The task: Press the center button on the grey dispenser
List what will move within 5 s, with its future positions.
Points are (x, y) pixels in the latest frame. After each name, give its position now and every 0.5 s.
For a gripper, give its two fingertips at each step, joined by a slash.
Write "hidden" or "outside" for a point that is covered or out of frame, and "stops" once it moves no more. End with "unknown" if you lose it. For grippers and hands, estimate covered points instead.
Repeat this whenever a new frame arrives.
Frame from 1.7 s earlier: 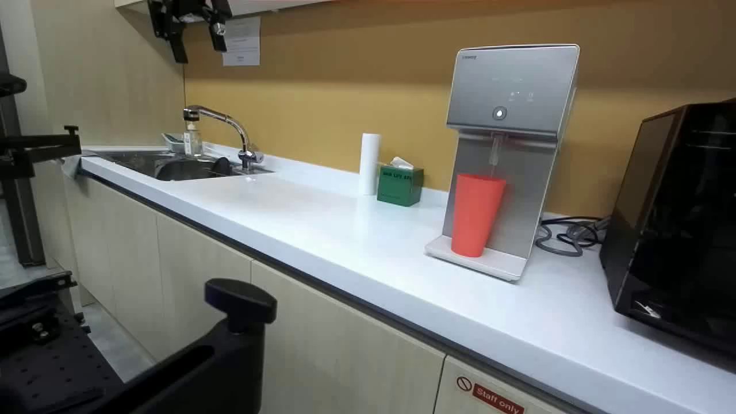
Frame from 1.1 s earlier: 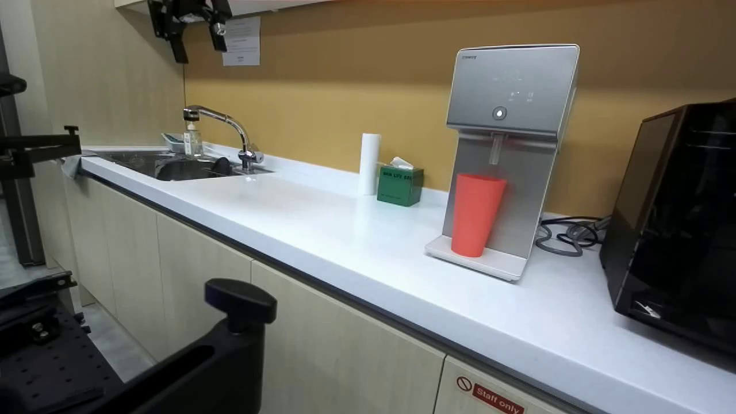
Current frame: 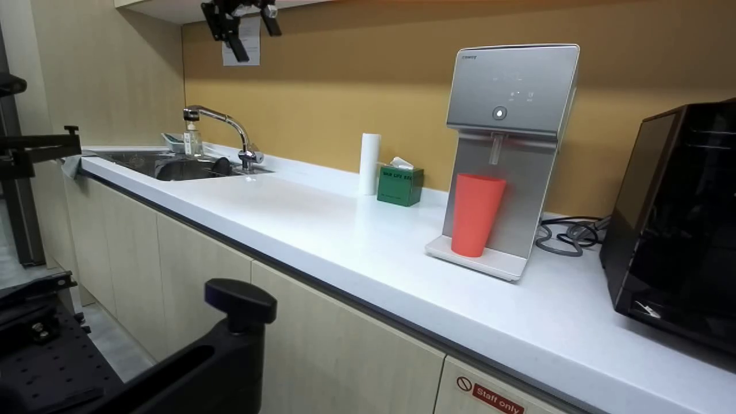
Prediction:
gripper: (274, 37)/(243, 61) (329, 20)/(301, 48) (376, 9)/(344, 35) (377, 17)/(343, 40) (404, 34)/(369, 53) (441, 71)/(422, 76) (465, 83)/(465, 83) (474, 93)/(474, 93) (475, 98)/(474, 98) (475, 97)/(475, 97) (477, 106)/(476, 106)

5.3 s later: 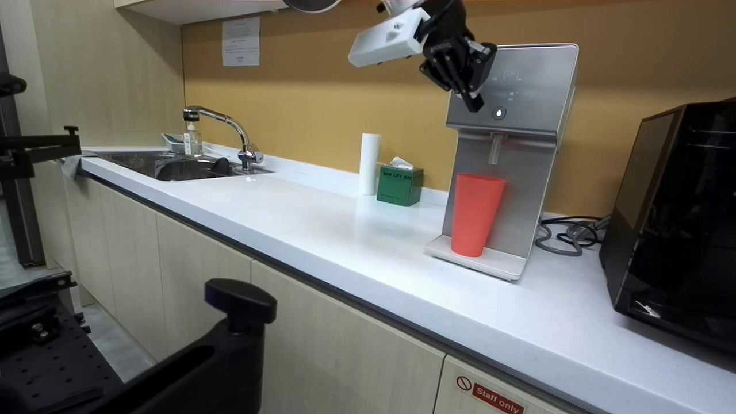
gripper: (478, 110)/(478, 110) (478, 107)/(478, 107) (489, 109)/(488, 109) (491, 117)/(491, 117) (494, 121)/(494, 121) (499, 121)/(498, 121) (502, 125)/(501, 125) (500, 122)/(500, 122) (491, 115)/(490, 115) (484, 108)/(484, 108) (471, 106)/(470, 106)

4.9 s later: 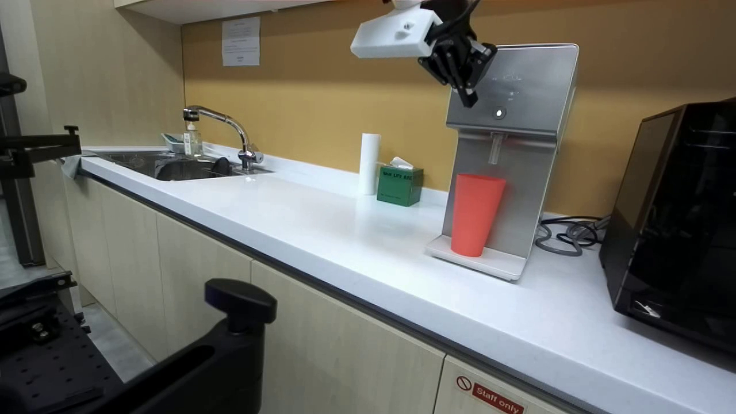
gripper: (472, 106)/(472, 106) (475, 109)/(475, 109) (486, 113)/(486, 113) (496, 111)/(495, 111) (499, 113)/(499, 113) (502, 116)/(502, 116) (500, 116)/(500, 116) (500, 117)/(500, 117) (472, 130)/(472, 129) (460, 100)/(445, 102) (437, 41)/(402, 53)

